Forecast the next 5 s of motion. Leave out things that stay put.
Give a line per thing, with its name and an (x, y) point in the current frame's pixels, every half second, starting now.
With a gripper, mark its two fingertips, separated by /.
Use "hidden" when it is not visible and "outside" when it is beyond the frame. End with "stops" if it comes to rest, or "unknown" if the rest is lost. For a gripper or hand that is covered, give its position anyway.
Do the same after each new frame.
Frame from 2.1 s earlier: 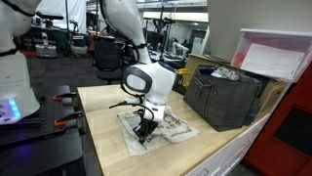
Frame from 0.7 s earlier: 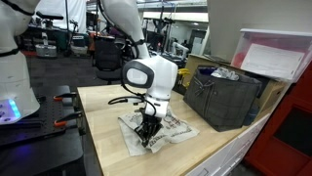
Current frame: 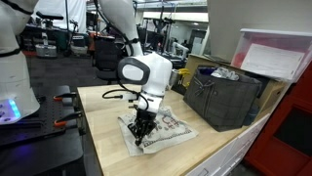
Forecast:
patterned off-white towel: (154, 130) (154, 130) (153, 132) (153, 132) (153, 132) (153, 132) (153, 132) (153, 132) (154, 131) (155, 130) (158, 124)
gripper: (138, 145)/(138, 144) (136, 147)/(136, 147) (131, 149)/(134, 148) (131, 145)/(144, 141) (146, 123)/(157, 118) (157, 117)/(164, 111) (164, 112)/(169, 106) (166, 111)/(169, 106) (170, 113)/(171, 110) (169, 110)/(170, 110) (166, 102)/(166, 102)

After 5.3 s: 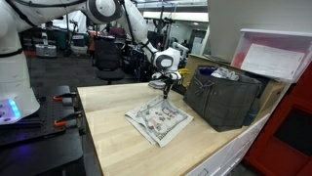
patterned off-white towel: (159, 120) (159, 119) (159, 119) (159, 119) (159, 119) (159, 119) (159, 119) (160, 119) (160, 119) (157, 119) (151, 120)
gripper: (166, 98)/(166, 98) (168, 98)/(169, 95) (167, 107)/(173, 103) (153, 110)/(161, 106) (139, 116)/(148, 111) (130, 118)/(141, 112) (126, 118)/(137, 112) (129, 116)/(133, 113) (132, 113)/(132, 113) (125, 112)/(126, 112) (116, 115)/(116, 114)

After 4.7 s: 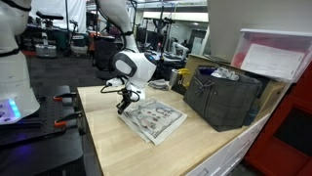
gripper: (120, 114)/(120, 113) (114, 115)/(117, 114) (119, 117)/(127, 112) (125, 120)/(138, 115) (134, 123)/(148, 118) (133, 128)/(148, 122) (133, 136)/(148, 128) (138, 138)/(151, 127) (135, 143)/(146, 130) (135, 142)/(145, 129) (135, 140)/(146, 128)

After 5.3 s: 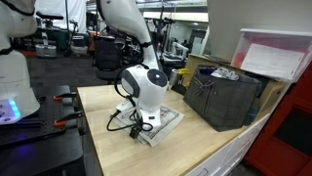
patterned off-white towel: (148, 120) (148, 120) (148, 120) (148, 120) (148, 120) (148, 120) (149, 121) (151, 118) (156, 116) (157, 114) (158, 112)
gripper: (135, 137)/(145, 124) (132, 133)/(141, 120) (126, 130)/(134, 119) (128, 127)/(133, 121) (129, 128)/(136, 119) (132, 129)/(134, 127) (136, 128)/(136, 128) (142, 117)/(143, 117) (155, 110)/(155, 110) (159, 105)/(160, 105) (160, 101)/(160, 101)

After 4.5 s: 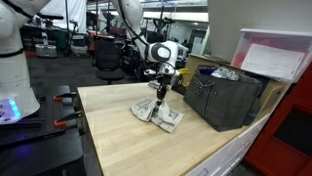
gripper: (159, 105)/(160, 105) (160, 101)/(160, 101) (165, 100)/(165, 100) (166, 101)/(168, 101) (164, 105)/(167, 105) (159, 113)/(161, 109) (155, 116)/(157, 107) (154, 113)/(154, 102) (152, 111)/(152, 105) (153, 111)/(152, 105) (154, 108)/(154, 108)

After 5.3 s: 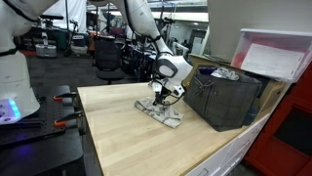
gripper: (154, 105)/(154, 105) (150, 96)/(150, 96) (146, 91)/(146, 91) (148, 89)/(148, 88) (156, 94)/(156, 90) (162, 107)/(165, 101) (159, 111)/(166, 104) (162, 111)/(168, 104) (162, 117)/(167, 109) (164, 115)/(167, 111) (166, 112)/(166, 111)

